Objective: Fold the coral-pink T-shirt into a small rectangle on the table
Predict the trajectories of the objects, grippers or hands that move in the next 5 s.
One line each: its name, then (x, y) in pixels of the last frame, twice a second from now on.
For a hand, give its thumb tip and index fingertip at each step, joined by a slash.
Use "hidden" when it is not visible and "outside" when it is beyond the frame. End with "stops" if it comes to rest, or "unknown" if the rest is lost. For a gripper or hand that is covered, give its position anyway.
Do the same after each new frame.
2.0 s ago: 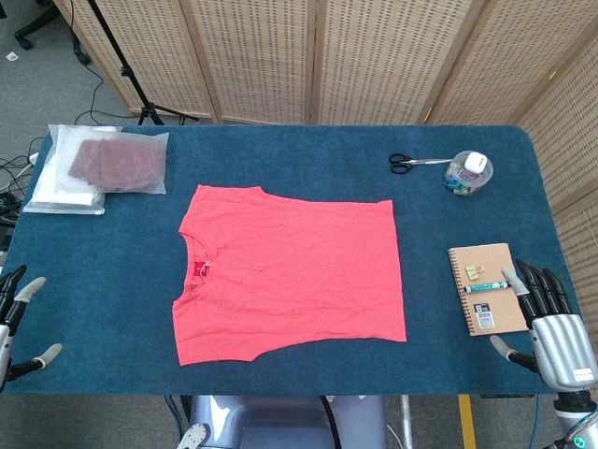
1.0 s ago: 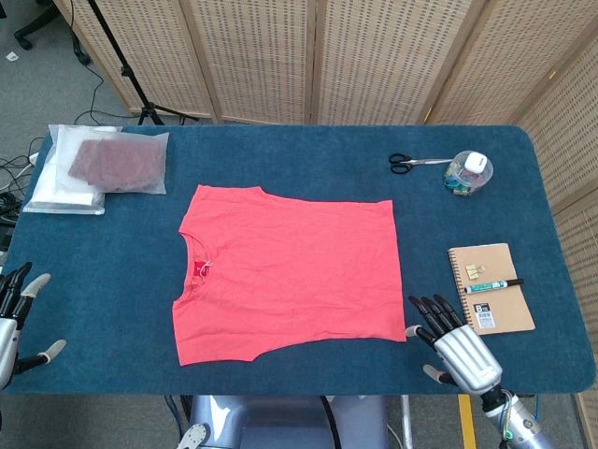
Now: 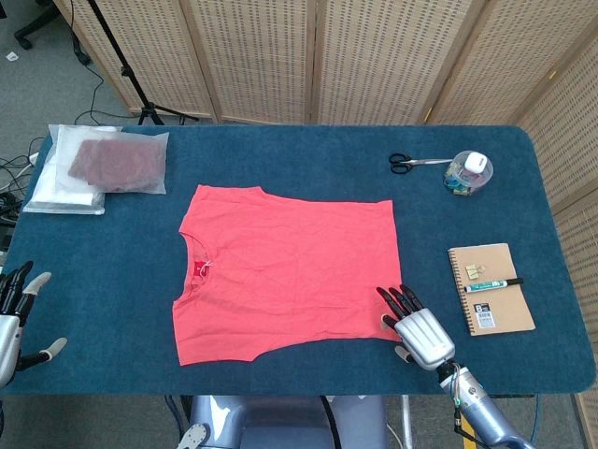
left robot hand: (65, 340)/(50, 273) (66, 338)/(51, 272) (64, 336)/(48, 271) (65, 336)/(48, 270) (87, 345)/(84, 282) (126, 356)/(141, 305) (160, 364)/(185, 326) (176, 361)/(199, 329) (186, 358)/(206, 333) (192, 353)/(203, 341) (191, 352)/(199, 343)
right robot hand: (396, 348)/(382, 325) (395, 343)/(381, 321) (394, 337)/(383, 320) (392, 332)/(386, 322) stops

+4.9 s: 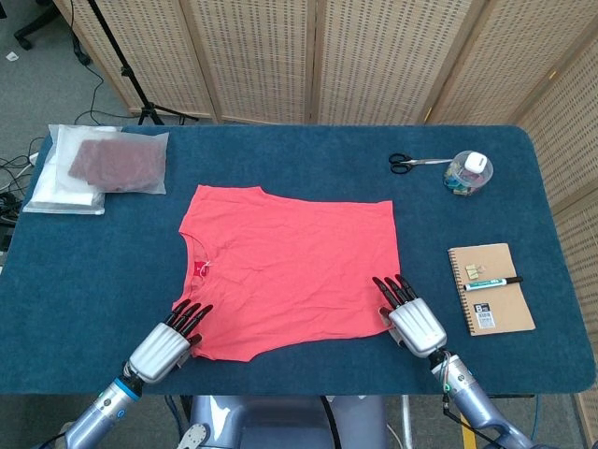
coral-pink T-shirt: (283, 272) (281, 274) (278, 296) (279, 321) (280, 329) (278, 311) (278, 297) (280, 292) (281, 290) stops
left robot hand: (192, 351)/(199, 341) (190, 356)/(197, 347) (183, 379)/(191, 370) (175, 404)/(184, 395) (172, 398)/(181, 387) (175, 347)/(183, 335) (185, 301)/(192, 290) (197, 274)/(202, 264) (202, 267)/(207, 257) (203, 261)/(207, 250) (198, 253)/(202, 242)
right robot hand: (389, 329)/(385, 322) (385, 337)/(380, 328) (380, 373)/(373, 365) (384, 401)/(375, 393) (389, 396)/(380, 389) (391, 351)/(384, 342) (391, 310)/(385, 300) (387, 286)/(384, 277) (392, 282)/(387, 267) (403, 294)/(391, 248) (425, 308)/(415, 243)

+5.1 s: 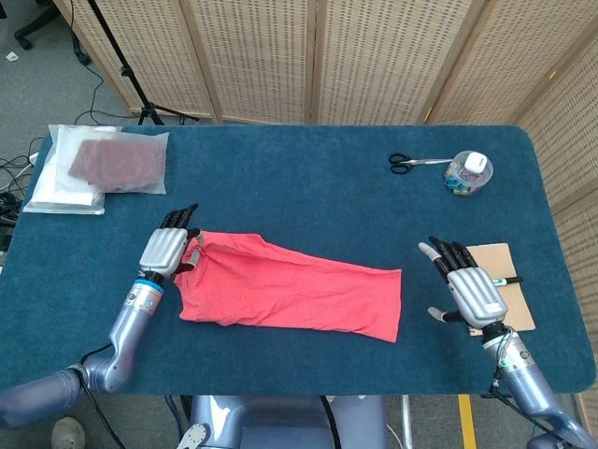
coral-pink T-shirt: (281, 287) (281, 287) (280, 287) (280, 287) (280, 287) (280, 287) (280, 287) (281, 287) (281, 288) (268, 288) (218, 285)
left robot hand: (197, 252)/(201, 240) (193, 255)/(196, 219) (183, 263)/(190, 218) (171, 288)/(185, 247) (165, 291)/(182, 259) (170, 288)/(186, 262) (177, 288)/(192, 265) (179, 285)/(190, 269) (176, 280)/(182, 269) (158, 274)/(165, 262) (105, 261)/(110, 249)

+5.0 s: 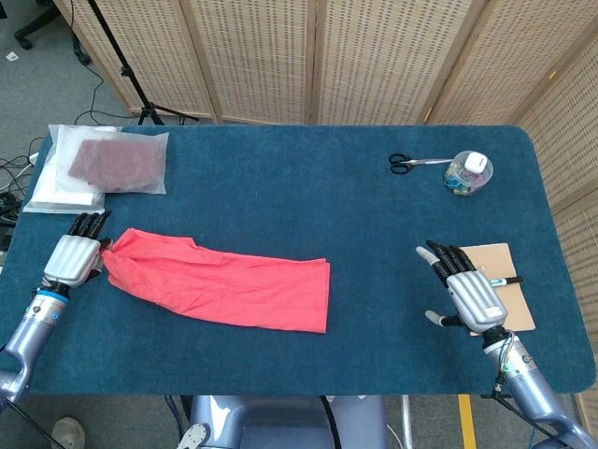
coral-pink T-shirt: (215, 285) (162, 279) (175, 280) (193, 282) (212, 282) (218, 283) stops
left robot hand: (101, 260)/(107, 248) (44, 253)/(50, 239) (79, 247)/(91, 231) (160, 265)/(170, 253) (218, 281)/(230, 268) (242, 288)/(254, 276) (255, 295)/(271, 275) (250, 303)/(274, 256) (239, 314)/(258, 259) (234, 332)/(255, 278) (241, 344)/(265, 289)

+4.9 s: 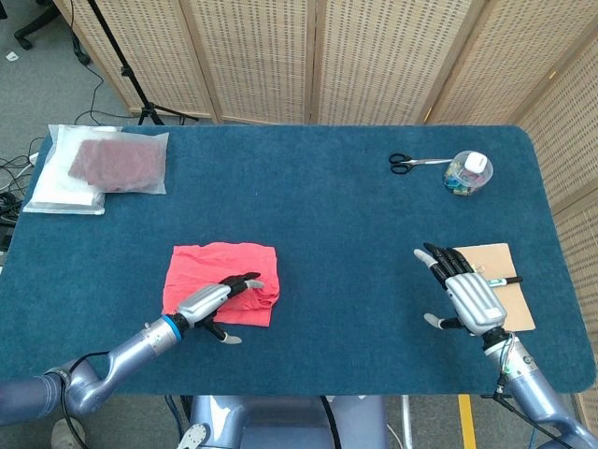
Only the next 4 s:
left robot hand: (241, 340)/(263, 285) (242, 360)/(269, 304) (242, 383)/(276, 326) (242, 396)/(279, 340) (209, 381)/(243, 324) (183, 375)/(215, 317) (177, 375)/(205, 319) (169, 359)/(192, 299) (140, 319)/(147, 255)

